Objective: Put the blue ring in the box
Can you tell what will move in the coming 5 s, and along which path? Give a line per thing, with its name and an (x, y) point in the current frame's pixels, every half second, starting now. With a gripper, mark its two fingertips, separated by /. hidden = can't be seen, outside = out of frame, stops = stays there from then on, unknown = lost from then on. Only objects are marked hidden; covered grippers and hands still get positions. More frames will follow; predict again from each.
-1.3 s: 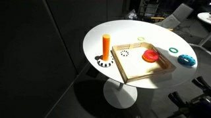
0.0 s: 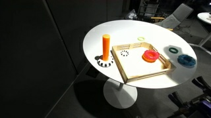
blue ring: (187, 61) (187, 61) (187, 61) (187, 61) (187, 61) (187, 61) (187, 61) (186, 61) (184, 59) (178, 51) (174, 44)
black robot gripper: outside outside outside outside (190, 47)/(201, 48) (182, 55)/(192, 56) (179, 61)/(188, 61) (178, 62)/(187, 62) (178, 60)/(181, 60) (172, 51)/(175, 51) (167, 45)/(170, 45)

